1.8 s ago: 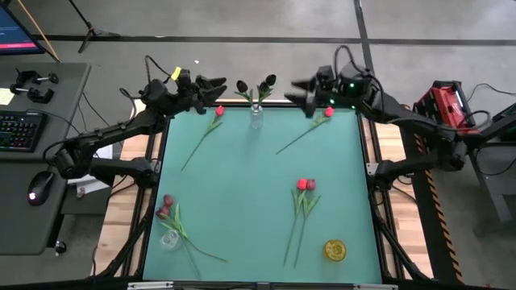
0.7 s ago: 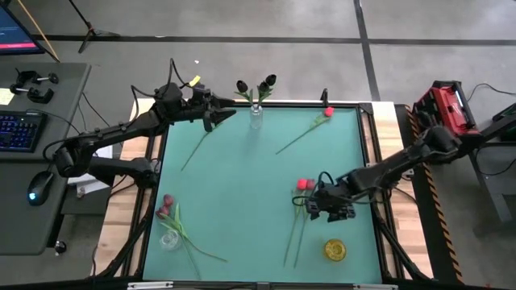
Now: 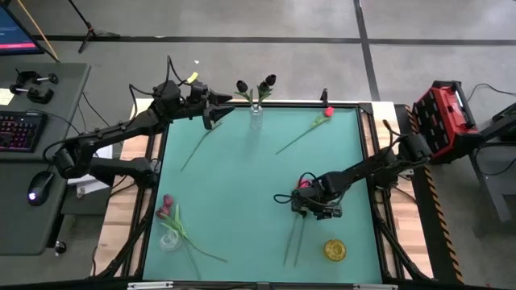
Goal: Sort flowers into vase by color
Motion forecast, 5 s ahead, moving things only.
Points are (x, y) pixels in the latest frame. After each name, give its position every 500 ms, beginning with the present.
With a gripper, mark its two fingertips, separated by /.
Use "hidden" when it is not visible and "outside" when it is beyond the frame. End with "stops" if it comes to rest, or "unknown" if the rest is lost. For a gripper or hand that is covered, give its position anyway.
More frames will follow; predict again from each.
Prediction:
dark red tulip: (306, 217) (314, 198) (305, 160) (299, 178) (314, 201) (327, 205) (339, 211) (342, 223) (340, 232) (339, 235) (337, 226)
bright red tulip: (296, 216) (299, 205) stops
robot's left gripper: (233, 97)/(235, 107) (229, 92)/(232, 100) (231, 97)/(232, 104) (237, 107)/(236, 113) (246, 126)/(244, 135) (252, 139)/(250, 149) (268, 146)/(267, 155) (283, 144)/(283, 153) (284, 143)/(284, 153) (284, 142)/(285, 152) (269, 126)/(272, 137)
robot's right gripper: (303, 217)/(316, 219) (315, 194)/(316, 194) (302, 154)/(302, 154) (287, 180)/(287, 180) (309, 204)/(309, 204) (324, 207)/(324, 207) (337, 213)/(337, 213) (338, 224)/(338, 224) (339, 238)/(339, 237) (346, 256)/(344, 242) (362, 243)/(358, 229)

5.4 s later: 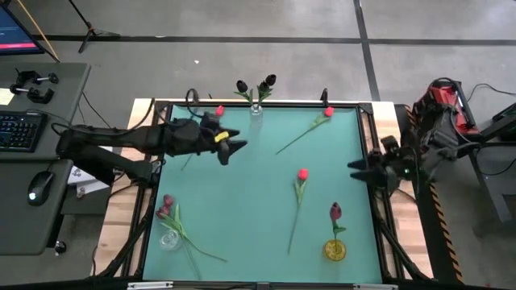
dark red tulip: (180, 231) (180, 231) (180, 231) (180, 231) (180, 231) (179, 232) (192, 226) (233, 193) (282, 133) (296, 112) (306, 117)
dark red tulip: (185, 236) (185, 236) (185, 236) (185, 236) (185, 236) (185, 236) (192, 232) (202, 226) stops
robot's left gripper: (240, 133)/(246, 142) (201, 185)/(211, 194) (206, 241)/(219, 245) (189, 266)/(202, 268) (187, 261)/(200, 262) (190, 259)/(200, 260) (199, 258)/(200, 258) (209, 235)/(209, 235) (260, 172)/(260, 172) (283, 153)/(283, 153) (291, 163)/(291, 163)
robot's right gripper: (349, 175)/(347, 167) (325, 163)/(330, 155) (324, 163)/(329, 155) (326, 169)/(332, 159) (326, 168)/(332, 160) (326, 170)/(332, 162) (326, 171)/(332, 162) (326, 171)/(331, 163) (321, 166)/(319, 155) (307, 135)/(308, 125) (300, 131)/(299, 122)

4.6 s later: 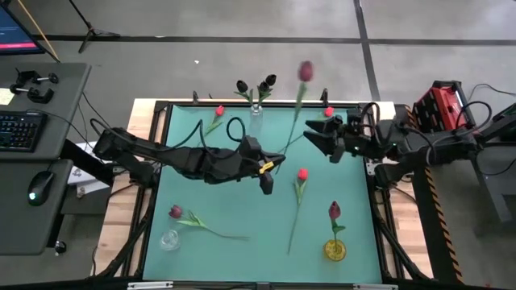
dark red tulip: (297, 110) (308, 118) (308, 119) (336, 118) (342, 159) (347, 191) (349, 211) (350, 222) (348, 227) (346, 227) (343, 226)
robot's left gripper: (285, 155)/(285, 155) (291, 163)/(291, 163) (291, 163)/(291, 163) (265, 153)/(271, 163) (255, 161)/(263, 173) (258, 172)/(266, 183) stops
robot's right gripper: (304, 132)/(305, 122) (301, 130)/(301, 122) (301, 126)/(301, 125) (331, 122)/(331, 122) (342, 164)/(342, 164) (344, 207)/(344, 207) (346, 221)/(346, 221) (344, 228)/(344, 228) (349, 236)/(349, 235) (360, 245)/(349, 230) (374, 224)/(359, 211)

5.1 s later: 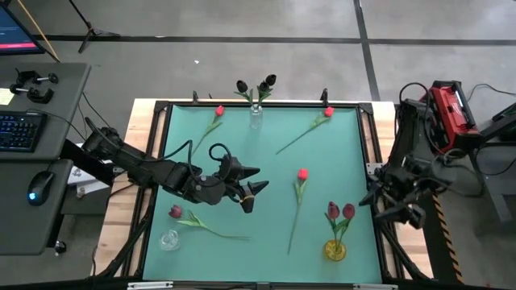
dark red tulip: (202, 226) (202, 226) (202, 226) (202, 226) (202, 226) (203, 226) (214, 213) (247, 166) (264, 151) (268, 152) (268, 155)
robot's left gripper: (261, 170)/(268, 181) (253, 157)/(259, 169) (229, 168)/(235, 180) (220, 202)/(224, 214) (203, 216)/(201, 229) (202, 220)/(200, 232) (209, 219)/(209, 219) (248, 162)/(248, 162) (266, 139)/(266, 139) (272, 146)/(272, 146) (272, 150)/(272, 150)
robot's right gripper: (376, 217)/(361, 205) (369, 163)/(361, 152) (358, 145)/(354, 135) (336, 144)/(337, 133) (319, 145)/(323, 134) (319, 146)/(323, 136) (323, 147)/(325, 136) (321, 152)/(320, 139) (292, 153)/(298, 132) (269, 157)/(270, 142) (263, 162)/(262, 155)

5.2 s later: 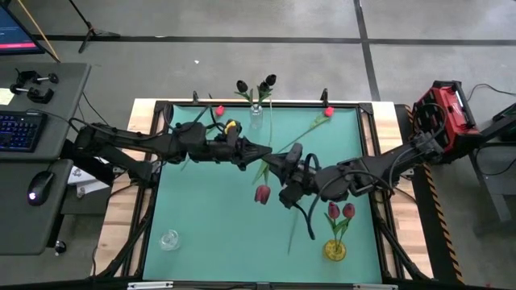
dark red tulip: (268, 158) (272, 157) (297, 150) (348, 149) (357, 175) (356, 208) (353, 231) (351, 235) (349, 236) (341, 235) (337, 234)
robot's left gripper: (272, 152)/(272, 152) (272, 146)/(272, 145) (263, 135)/(261, 134) (242, 137)/(246, 144) (249, 172)/(254, 177) (248, 172)/(253, 178) (247, 170)/(252, 175) (247, 170)/(252, 175) (247, 169)/(252, 174) (248, 164)/(254, 169) (242, 148)/(246, 154)
robot's right gripper: (262, 160)/(262, 155) (265, 158)/(265, 157) (290, 134)/(290, 134) (348, 138)/(348, 138) (364, 183)/(364, 183) (360, 219)/(360, 219) (351, 228)/(351, 228) (349, 232)/(349, 232) (351, 243)/(352, 230) (373, 254)/(373, 230) (359, 185)/(360, 171)

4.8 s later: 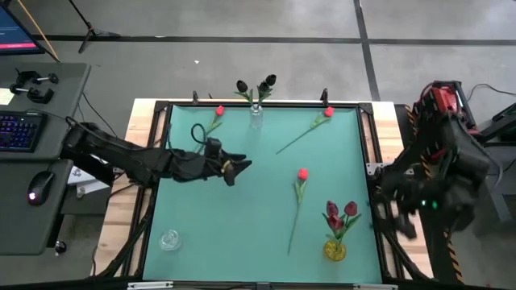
bright red tulip: (206, 134) (206, 134) (206, 134) (206, 134) (206, 133) (206, 129) (209, 122) (202, 133) (193, 168) (167, 194) (148, 205)
robot's left gripper: (247, 156)/(251, 161) (226, 139)/(231, 143) (195, 143)/(204, 145) (198, 136)/(207, 138) (203, 127)/(211, 129) (208, 130)/(208, 130) (213, 116)/(213, 116) (202, 132)/(202, 132) (200, 180)/(200, 180) (163, 207)/(163, 207) (149, 208)/(149, 208)
robot's right gripper: (370, 226)/(368, 206) (346, 147)/(354, 138) (327, 129)/(343, 124) (326, 118)/(343, 109) (318, 118)/(334, 107) (316, 114)/(332, 109) (316, 115)/(332, 109) (313, 123)/(327, 114) stops

